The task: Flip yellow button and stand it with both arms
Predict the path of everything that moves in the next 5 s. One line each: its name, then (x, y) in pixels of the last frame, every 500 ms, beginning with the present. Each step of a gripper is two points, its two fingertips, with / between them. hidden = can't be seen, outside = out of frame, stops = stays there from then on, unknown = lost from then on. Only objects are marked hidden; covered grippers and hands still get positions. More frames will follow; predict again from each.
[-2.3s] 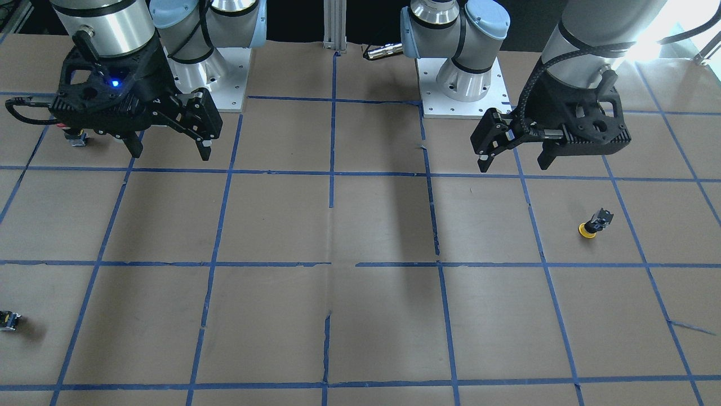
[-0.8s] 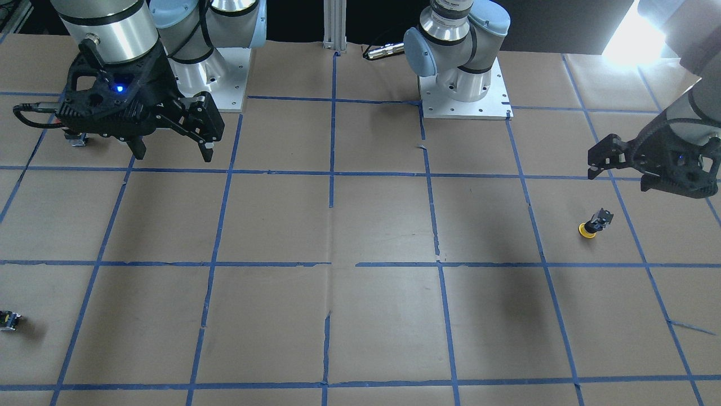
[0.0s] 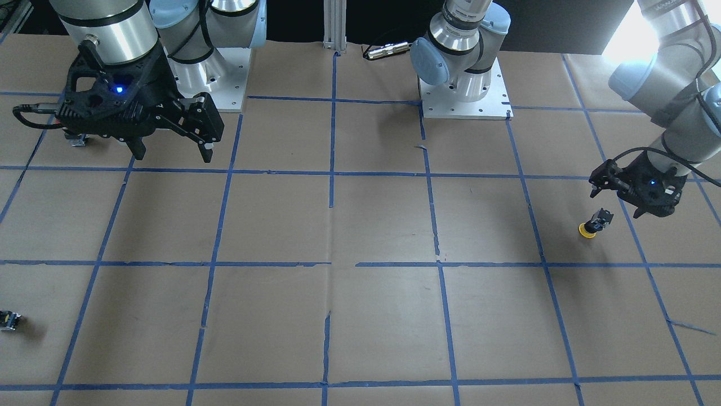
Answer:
yellow push button: (596, 223) (596, 223) (595, 223) (580, 223) (565, 223) (538, 220) (504, 216) (469, 211) (430, 187) (389, 159) (362, 140)
robot's left gripper: (632, 214)/(592, 196) (623, 224)/(587, 203) (618, 231)/(588, 212) (606, 225)/(594, 217) (589, 223)/(577, 215) (542, 218)/(530, 210) (503, 213)/(493, 206) (479, 210)/(469, 203) (440, 199)/(432, 191) (399, 168)/(394, 157) (375, 142)/(375, 129)
robot's right gripper: (207, 158)/(145, 156) (205, 158)/(144, 156) (205, 158)/(144, 156) (205, 159)/(144, 157) (204, 159)/(143, 157) (205, 159)/(144, 156) (206, 158)/(145, 156) (205, 158)/(145, 156) (206, 158)/(145, 155) (207, 158)/(146, 155) (217, 157)/(164, 159)

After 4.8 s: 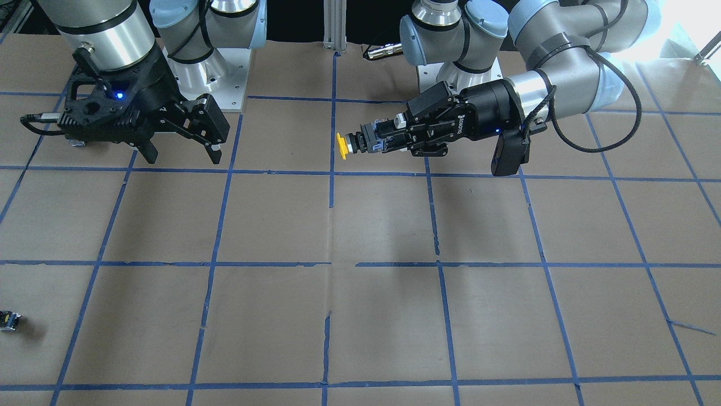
yellow push button: (363, 141) (360, 139) (357, 136) (359, 135) (360, 134) (360, 133) (360, 133) (359, 133) (359, 132) (322, 143) (285, 155)
robot's left gripper: (379, 146)/(377, 133) (373, 142)/(373, 129) (373, 141)/(373, 128) (373, 140)/(374, 126) (373, 139)/(374, 125) (373, 139)/(374, 125) (374, 139)/(374, 125) (374, 138)/(374, 124) (377, 144)/(378, 117) (385, 149)/(385, 111) (399, 171)/(389, 143)
robot's right gripper: (214, 159)/(156, 159) (216, 138)/(183, 141) (272, 108)/(250, 123) (322, 117)/(299, 141) (332, 130)/(314, 158) (341, 129)/(323, 151) (348, 131)/(334, 146) (347, 134)/(339, 144) (347, 134)/(338, 144) (335, 136)/(325, 146) (289, 148)/(274, 158)

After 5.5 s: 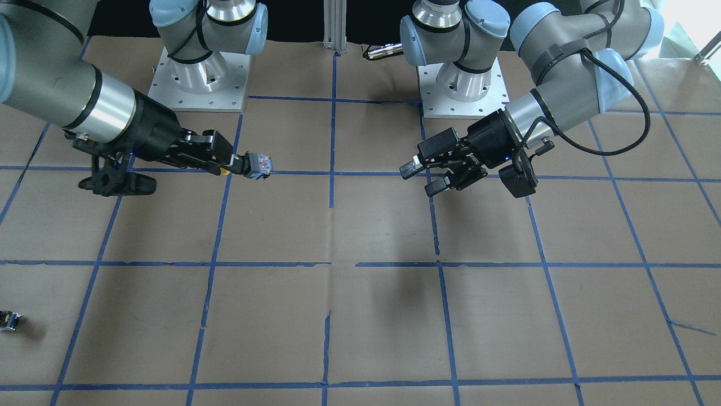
yellow push button: (247, 167) (171, 184) (129, 190) (92, 194) (54, 198) (45, 205) (41, 212) stops
robot's left gripper: (424, 191)/(402, 175) (464, 195)/(432, 190) (515, 186)/(474, 188) (522, 168)/(474, 168) (506, 152)/(454, 149) (504, 146)/(453, 143) (505, 135)/(453, 132) stops
robot's right gripper: (239, 167)/(222, 168) (159, 188)/(144, 178) (102, 199)/(92, 184) (66, 195)/(67, 177) (42, 199)/(45, 181) (24, 201)/(28, 183) (28, 212)/(32, 195) (15, 218)/(23, 183) outside/(6, 163) (19, 187)/(18, 139) (67, 171)/(51, 123)

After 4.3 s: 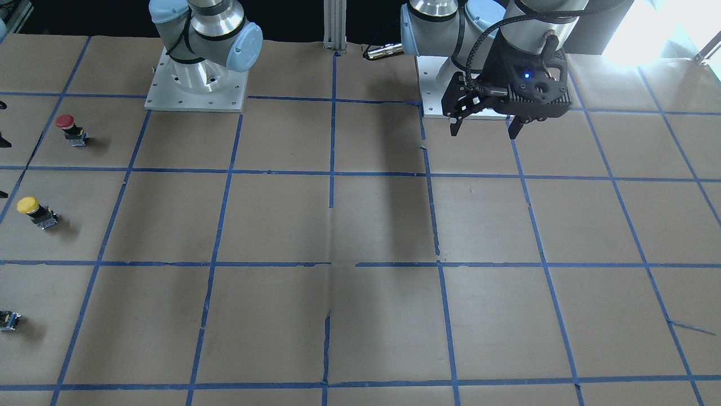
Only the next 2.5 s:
robot's right gripper: (3, 195)/(7, 149) (39, 175)/(33, 126) (110, 168)/(78, 128) (173, 160)/(119, 143) (203, 150)/(142, 145) (204, 149)/(142, 147)

